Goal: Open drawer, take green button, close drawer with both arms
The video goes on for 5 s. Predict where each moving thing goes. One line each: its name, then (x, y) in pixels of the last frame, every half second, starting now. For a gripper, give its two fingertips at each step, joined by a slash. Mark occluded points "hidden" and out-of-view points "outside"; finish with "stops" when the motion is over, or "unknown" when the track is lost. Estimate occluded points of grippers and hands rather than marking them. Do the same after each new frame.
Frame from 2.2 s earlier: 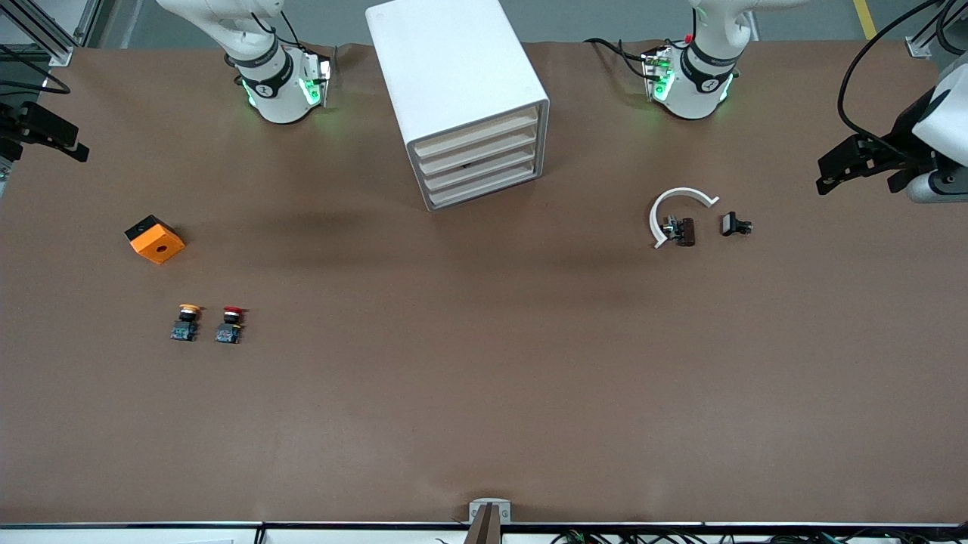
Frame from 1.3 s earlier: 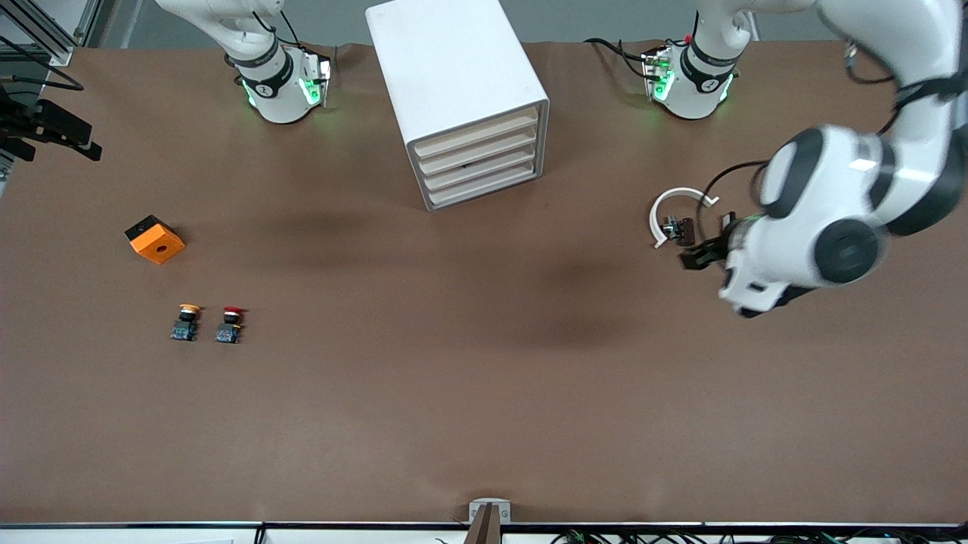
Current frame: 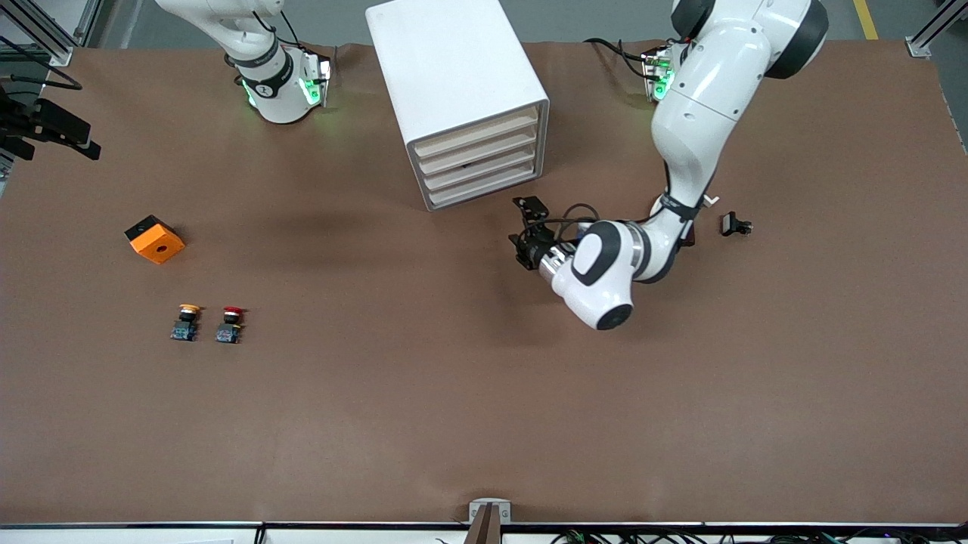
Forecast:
white drawer: (470, 148) (470, 148) (470, 148) (472, 155) (479, 175) (487, 195) stops
green push button: hidden hidden hidden (475, 168) (482, 184) (489, 206) stops
robot's left gripper: (512, 235)/(516, 201) (497, 195)/(496, 173) (495, 167)/(493, 153) (496, 166)/(496, 162) (506, 203)/(506, 198) (512, 225)/(512, 220) (523, 264)/(522, 236) (574, 296)/(575, 257) (636, 312)/(653, 271) (690, 314)/(729, 284) (699, 298)/(747, 279)
robot's right gripper: (34, 154)/(96, 154) (34, 154)/(96, 154) (35, 154)/(96, 154) (35, 153)/(97, 153) (35, 153)/(97, 153) (35, 153)/(97, 153) (33, 155)/(95, 155) (68, 195)/(124, 194) (64, 225)/(119, 231) (189, 205)/(235, 232) (340, 175)/(382, 204)

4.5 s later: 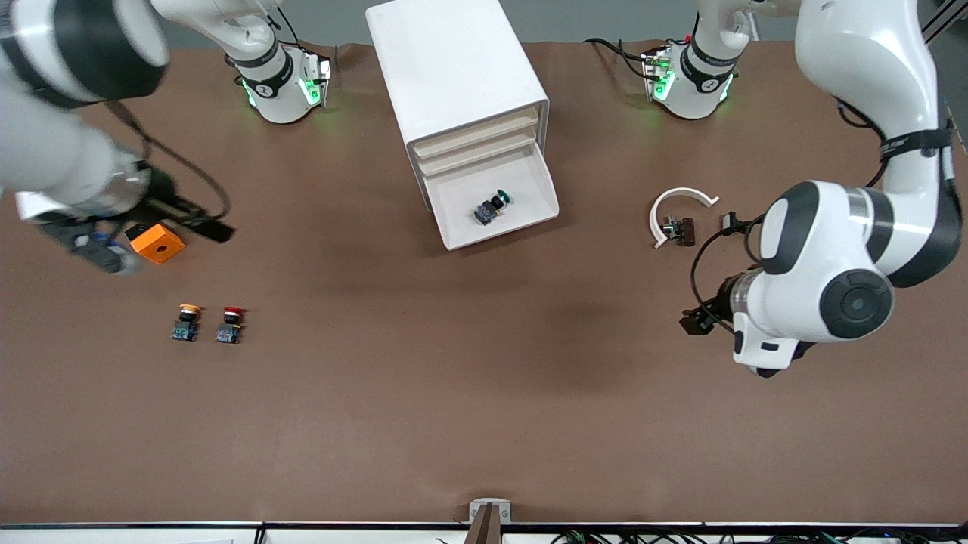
green push button: (492, 207) (492, 207) (492, 207) (492, 207) (492, 207) (492, 207) (492, 207) (492, 207) (494, 208) (502, 215) (469, 238)
robot's left gripper: (689, 314)/(729, 284) (699, 299)/(747, 279) (708, 282)/(757, 267) (689, 278)/(735, 268) (653, 274)/(696, 269) (632, 271)/(675, 266) (620, 271)/(662, 264) (618, 271)/(660, 263) (599, 269)/(638, 260) (571, 272)/(609, 260) (532, 264)/(570, 255)
robot's right gripper: (187, 205)/(232, 232) (339, 175)/(380, 204) (438, 184)/(471, 213) (458, 195)/(490, 221) (466, 199)/(498, 222) (470, 200)/(502, 223) (469, 202)/(501, 224) (473, 204)/(499, 222) (479, 209)/(494, 219) (484, 216)/(498, 227) (446, 240)/(463, 248)

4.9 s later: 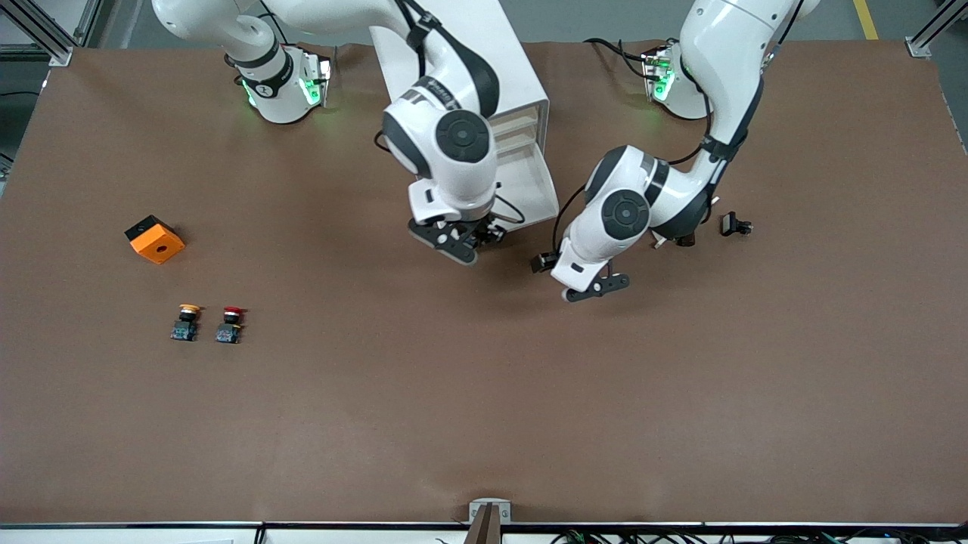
white drawer: (489, 198) (488, 196) (481, 176) (474, 157) (470, 148) stops
green push button: (487, 231) (418, 256) (361, 273) (304, 291) (276, 304) (272, 314) (268, 321) stops
robot's left gripper: (541, 268)/(579, 257) (507, 249)/(544, 242) (481, 225)/(518, 217) (460, 186)/(495, 175) (462, 203)/(497, 189) (528, 305)/(565, 284) (671, 330)/(715, 310) (762, 286)/(817, 273) (815, 235)/(880, 227) (822, 188)/(889, 181) (834, 176)/(901, 171)
robot's right gripper: (463, 232)/(480, 242) (393, 260)/(413, 266) (317, 283)/(337, 286) (277, 301)/(295, 304) (253, 318)/(271, 320) (258, 323)/(275, 324) (254, 330)/(272, 331) (258, 331)/(276, 332) (259, 331)/(278, 332) (239, 332)/(280, 334) (194, 318)/(239, 320)

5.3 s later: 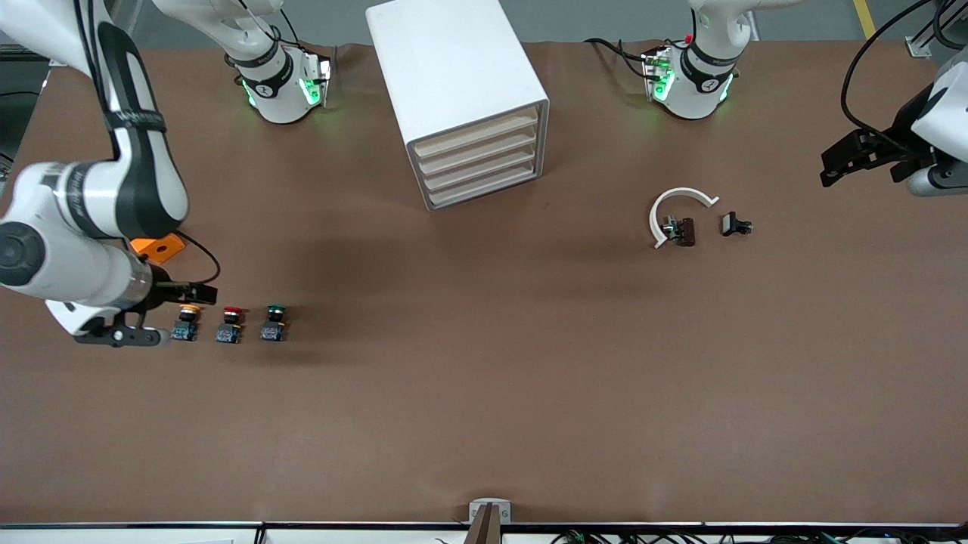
robot's left gripper: (825, 181)/(890, 177) (817, 183)/(880, 178) (801, 179)/(864, 175) (802, 171)/(865, 167) (803, 171)/(866, 167) (802, 174)/(865, 170) (802, 178)/(864, 174) (801, 180)/(863, 175) (798, 183)/(859, 178) stops
robot's right gripper: (162, 298)/(210, 300) (80, 249)/(134, 247) (35, 219)/(94, 218) (52, 209)/(112, 209) (53, 210)/(112, 210) (39, 208)/(99, 210) (6, 192)/(68, 196) (9, 191)/(70, 196) outside/(56, 179) (6, 158)/(68, 162) (27, 150)/(87, 153)

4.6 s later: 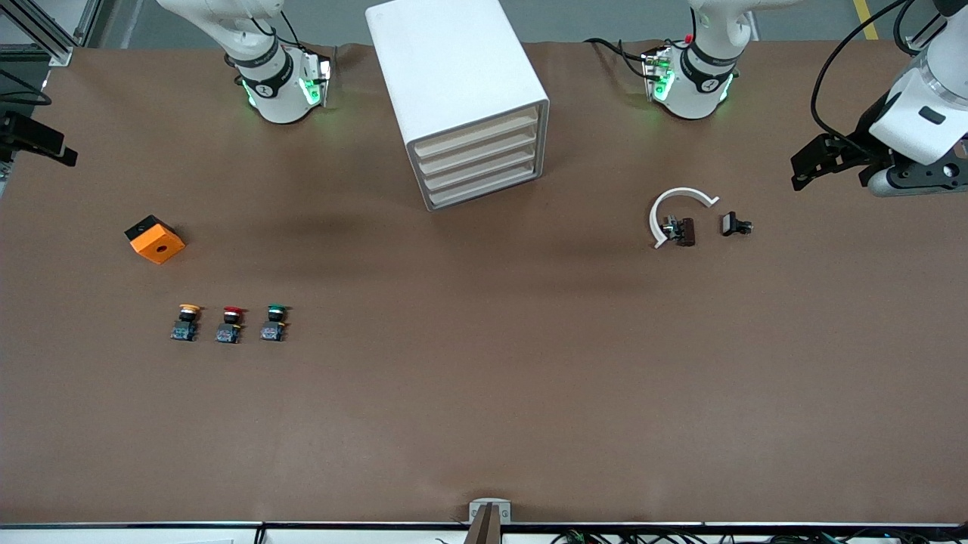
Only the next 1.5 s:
robot's left gripper: (796, 186)/(858, 182) (800, 189)/(861, 184) (809, 208)/(871, 203) (809, 208)/(871, 204)

